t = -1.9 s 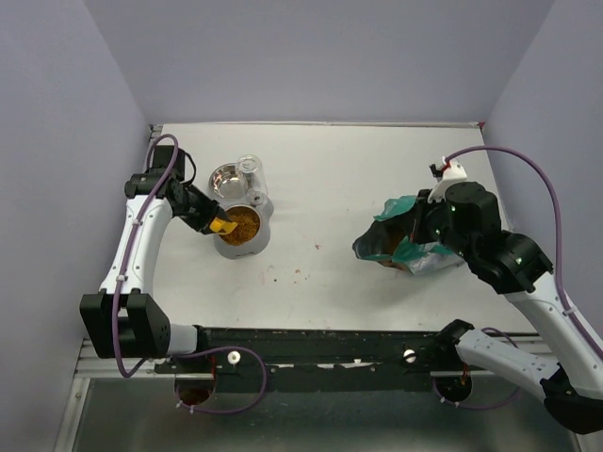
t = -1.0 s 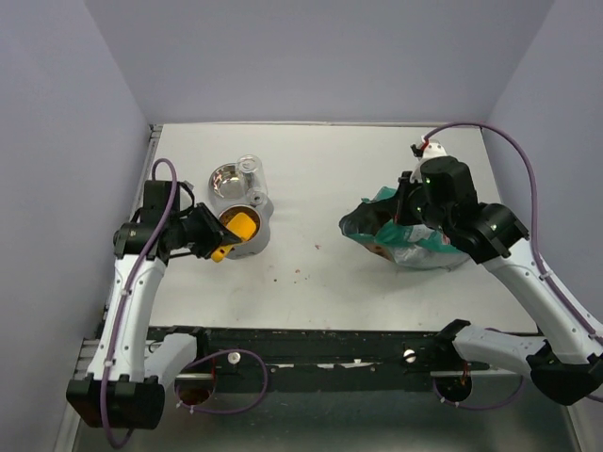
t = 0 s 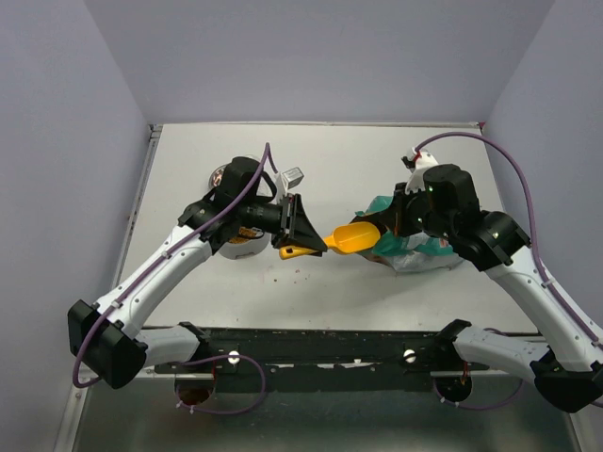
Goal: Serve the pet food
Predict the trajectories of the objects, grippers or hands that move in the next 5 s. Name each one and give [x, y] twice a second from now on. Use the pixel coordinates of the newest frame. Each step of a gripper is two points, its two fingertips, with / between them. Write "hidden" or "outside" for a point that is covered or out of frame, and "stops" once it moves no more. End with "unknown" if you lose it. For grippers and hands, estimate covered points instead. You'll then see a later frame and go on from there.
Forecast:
yellow plastic scoop: [339, 241] [352, 232] [343, 244] [377, 243] [386, 248] [383, 249] [374, 244] [368, 241] [345, 238] [301, 222] [262, 202]
teal dog food bag: [406, 237] [398, 240] [399, 241] [414, 240] [423, 237] [422, 238] [420, 237] [420, 236] [418, 236] [416, 237] [410, 240]
robot's left gripper: [325, 252]/[327, 250] [353, 237]/[358, 234] [337, 252]/[342, 249] [385, 249]/[390, 246] [394, 252]/[395, 250] [376, 260]/[377, 258] [357, 254]/[358, 251] [351, 251]/[352, 248] [331, 252]/[332, 250] [290, 240]/[291, 238] [257, 227]/[258, 224]
robot's right gripper: [380, 217]/[380, 217] [368, 220]/[368, 220] [367, 224]/[367, 224] [379, 226]/[379, 226] [403, 226]/[403, 226] [414, 222]/[414, 222] [414, 217]/[414, 217] [412, 215]/[412, 215] [413, 214]/[413, 214] [410, 217]/[410, 217] [401, 223]/[401, 223]

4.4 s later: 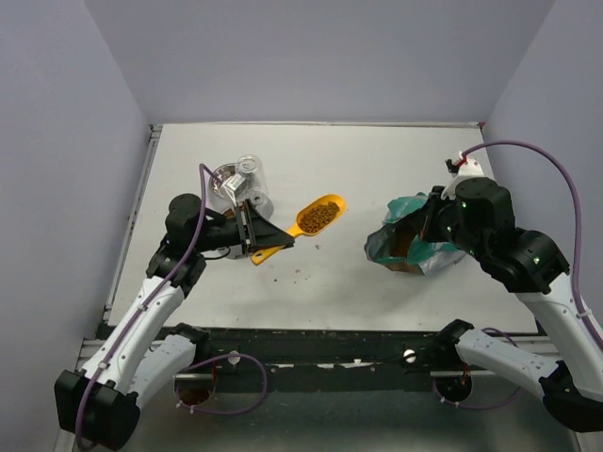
yellow plastic scoop: [306, 225] [267, 205] [229, 185] [208, 173] [208, 178] [209, 184] [210, 185] [212, 185] [215, 181] [211, 182] [195, 194]
teal dog food bag: [416, 236] [411, 239] [405, 243] [403, 244] [404, 243] stops
robot's left gripper: [294, 242]/[295, 240] [261, 229]/[262, 226] [223, 202]/[224, 198] [207, 186]/[208, 182] [208, 190]/[208, 186] [206, 191]/[207, 187] [209, 191]/[210, 187] [212, 189]/[216, 184] [217, 183]/[221, 179] [216, 183]/[221, 179] [196, 193]/[201, 189]
robot's right gripper: [410, 216]/[410, 216] [403, 222]/[403, 222] [394, 229]/[394, 229] [392, 226]/[392, 226] [396, 221]/[396, 221] [399, 218]/[399, 218] [400, 217]/[400, 217] stops

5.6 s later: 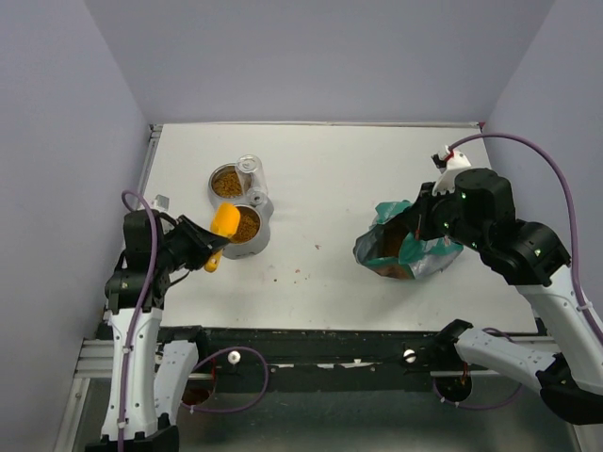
yellow plastic scoop: [222, 231] [306, 258] [312, 257] [316, 257] [314, 268] [315, 269] [314, 270] [314, 270] [313, 269] [298, 262] [286, 261]
teal dog food bag: [407, 242] [405, 241] [405, 238] [404, 235] [403, 236] [402, 238] [398, 238] [391, 237] [375, 232] [368, 224] [363, 224]
robot's left gripper: [226, 244]/[230, 240] [299, 272]/[302, 269] [310, 264]/[313, 262] [303, 270]/[312, 268] [288, 251]/[306, 252] [345, 214]/[366, 226] [374, 219]/[379, 220] [356, 212]/[356, 212] [355, 190]/[355, 190] [350, 176]/[350, 176] [348, 170]/[348, 170]
robot's right gripper: [400, 216]/[400, 216] [398, 213]/[398, 213] [400, 203]/[400, 203] [402, 201]/[402, 201] [401, 205]/[401, 205] [394, 207]/[394, 207] [393, 207]/[393, 207] [373, 210]/[374, 210] [364, 213]/[385, 207] [377, 205]/[404, 195] [378, 218]/[405, 202]

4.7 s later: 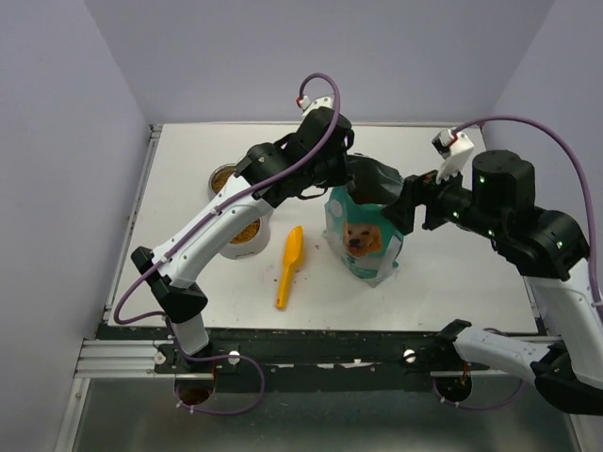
robot's left gripper: [349, 171]/[349, 171] [347, 169]/[347, 169] [344, 165]/[344, 165] [286, 108]/[312, 110] [331, 156]/[346, 145] [348, 169]/[356, 151] [334, 151]/[337, 155] [337, 159]/[339, 170] [358, 160]/[354, 169] [351, 166]/[351, 166] [333, 164]/[333, 164]
robot's right gripper: [382, 210]/[411, 196] [373, 209]/[390, 197] [388, 202]/[388, 202] [390, 201]/[390, 201] [392, 202]/[392, 202] [396, 204]/[396, 204] [393, 210]/[393, 210] [391, 212]/[391, 212] [389, 213]/[389, 213] [399, 210]/[399, 210] [373, 215]/[404, 197]

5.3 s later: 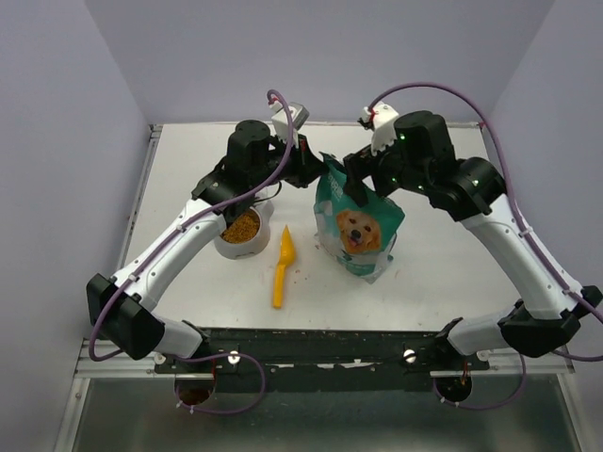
robot's left gripper: [327, 165]/[327, 165] [324, 167]/[324, 167] [316, 184]/[316, 184] [329, 194]/[330, 209] [316, 182]/[320, 201] [313, 170]/[317, 186] [326, 188]/[326, 190] [329, 184]/[329, 184] [325, 184]/[325, 184] [332, 174]/[332, 183] [338, 186]/[338, 186]
robot's right gripper: [345, 188]/[374, 168] [337, 177]/[347, 170] [338, 192]/[338, 192] [335, 196]/[335, 196] [336, 196]/[336, 196] [333, 198]/[333, 198] [330, 198]/[330, 198] [346, 203]/[364, 187] [354, 195]/[354, 195] [350, 194]/[350, 194] [348, 197]/[348, 197]

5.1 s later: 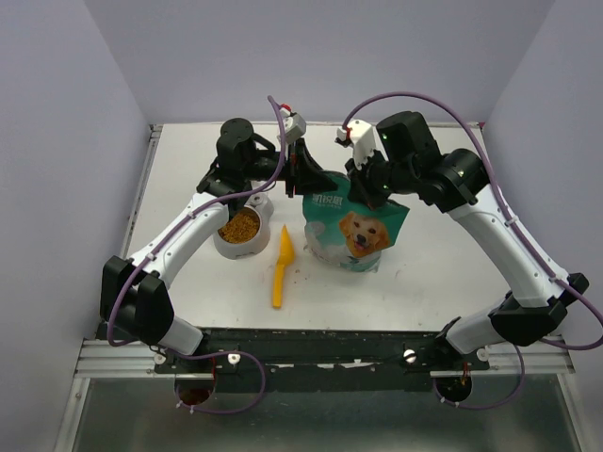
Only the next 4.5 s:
robot's right gripper: [348, 197]/[348, 197] [336, 190]/[336, 189] [348, 187]/[352, 183] [356, 186]/[359, 182] [366, 185]/[366, 185] [375, 187]/[375, 187] [385, 189]/[385, 189] [388, 190]/[388, 190] [395, 190]/[395, 190] [385, 199]/[402, 187]

